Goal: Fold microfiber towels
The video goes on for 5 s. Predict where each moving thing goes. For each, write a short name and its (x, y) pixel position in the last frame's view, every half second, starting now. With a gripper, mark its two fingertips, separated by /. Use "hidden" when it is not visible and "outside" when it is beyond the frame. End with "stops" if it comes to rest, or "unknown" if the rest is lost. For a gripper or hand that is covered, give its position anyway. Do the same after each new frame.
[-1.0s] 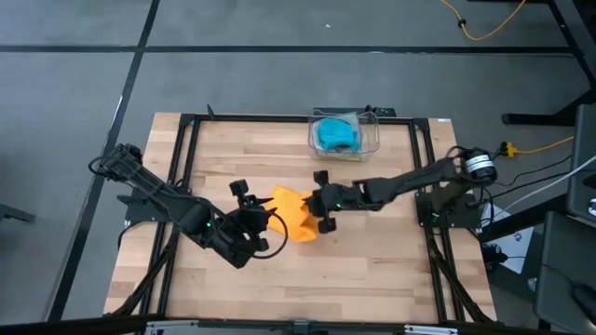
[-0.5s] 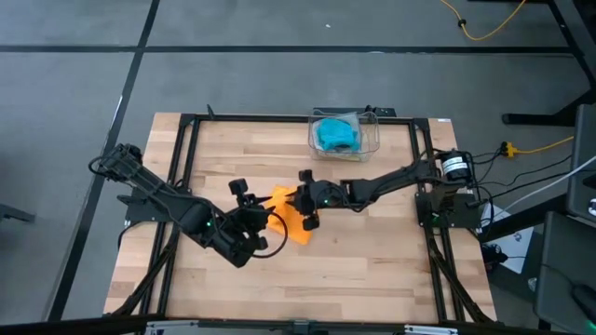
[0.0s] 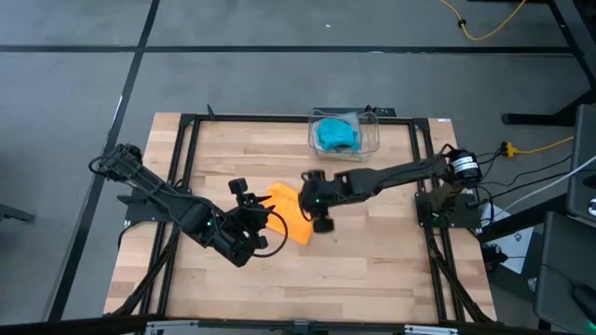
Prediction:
orange microfiber towel: (292, 212) (292, 212) (292, 212) (295, 203) (310, 168) (325, 133) (342, 107) (367, 118) (360, 124) (352, 129) (345, 132)
robot's left gripper: (272, 196)/(274, 204) (271, 196)/(274, 204) (271, 196)/(274, 204) (271, 196)/(274, 204) (271, 196)/(274, 204) (271, 196)/(274, 204) (272, 191)/(275, 199) stops
robot's right gripper: (303, 208)/(302, 198) (317, 244)/(311, 235) (316, 242)/(309, 229) (302, 231)/(297, 219) (303, 192)/(303, 191) (332, 125)/(332, 125) (361, 92)/(361, 91) (377, 103)/(378, 103) (379, 113)/(380, 113) (332, 123)/(334, 122) (312, 132)/(319, 128)

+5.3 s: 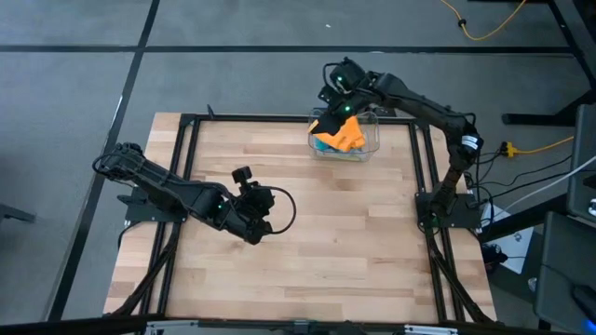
robot's left gripper: (271, 187)/(274, 195) (266, 189)/(269, 196) (267, 189)/(270, 196) (256, 187)/(259, 195) (226, 164)/(231, 170) (237, 185)/(237, 192) (240, 188)/(240, 195) stops
robot's right gripper: (311, 135)/(314, 131) (325, 144)/(331, 137) (328, 140)/(334, 134) (335, 142)/(341, 134) (339, 172)/(341, 162) (356, 181)/(357, 172) (364, 185)/(365, 175) (364, 185)/(365, 174) (369, 183)/(370, 173) (376, 184)/(376, 174) (374, 186)/(375, 176)

